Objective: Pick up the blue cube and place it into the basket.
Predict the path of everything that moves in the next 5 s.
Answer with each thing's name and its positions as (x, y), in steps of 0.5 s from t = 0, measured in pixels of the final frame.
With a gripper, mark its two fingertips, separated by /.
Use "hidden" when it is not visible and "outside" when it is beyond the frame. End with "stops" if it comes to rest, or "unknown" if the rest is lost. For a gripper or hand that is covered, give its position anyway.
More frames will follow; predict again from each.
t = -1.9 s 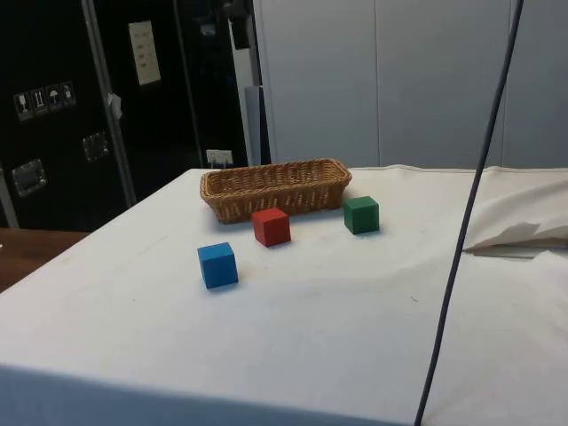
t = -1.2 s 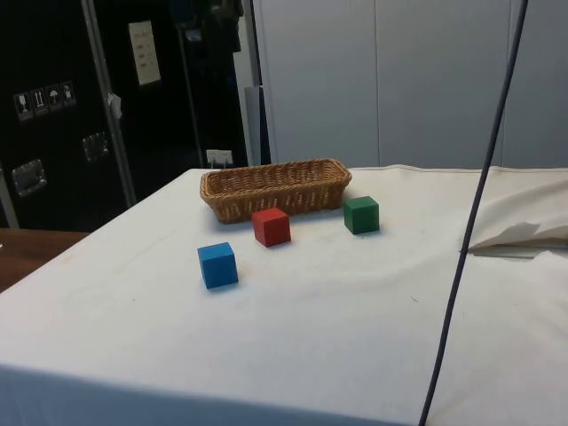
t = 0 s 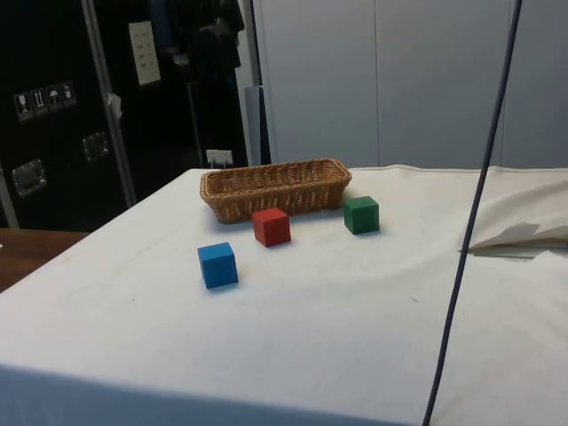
robot gripper: (186, 83)/(234, 67) (184, 89)/(237, 71) (180, 102)/(237, 82) (177, 116)/(236, 94) (174, 135)/(235, 114) (168, 151)/(232, 133) (160, 163)/(222, 147) (163, 183)/(225, 168) (167, 204)/(229, 190) (172, 226)/(234, 213) (177, 248)/(239, 235)

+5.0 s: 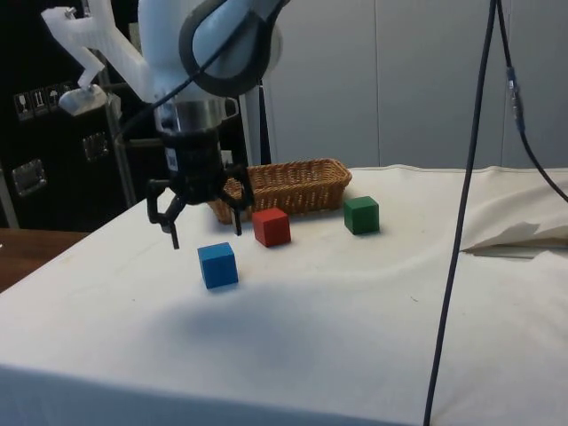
blue cube: (217, 265) (217, 265) (217, 265) (214, 264) (209, 249) (203, 213) (199, 177) (203, 151) (209, 139) (219, 130) (232, 125)
robot gripper: (177, 248)/(239, 235) (180, 269)/(241, 256) (184, 279)/(244, 264) (191, 279)/(237, 268) (193, 266)/(230, 256) (187, 230)/(225, 221) (182, 194)/(221, 186) (186, 168)/(224, 159) (192, 155)/(230, 146) (203, 146)/(238, 137) (217, 140)/(250, 131)

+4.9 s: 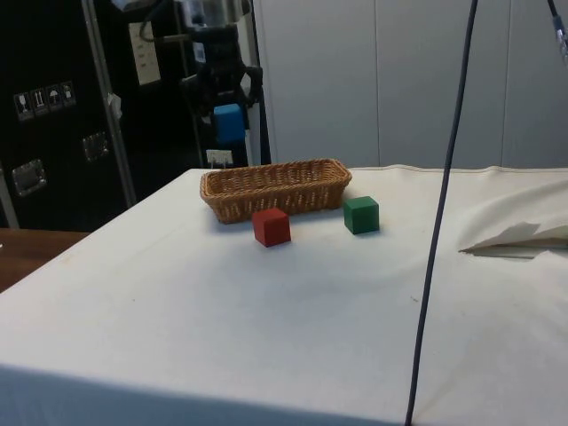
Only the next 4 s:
blue cube: (229, 123) (242, 131) (256, 138) (267, 147) (273, 156) (275, 167) (275, 174) (274, 178) (274, 182)
robot gripper: (214, 138)/(248, 130) (228, 145)/(260, 136) (243, 152)/(273, 143) (255, 160)/(283, 152) (263, 169)/(290, 161) (265, 180)/(292, 172) (262, 178)/(291, 169) (256, 167)/(291, 156) (251, 155)/(290, 144)

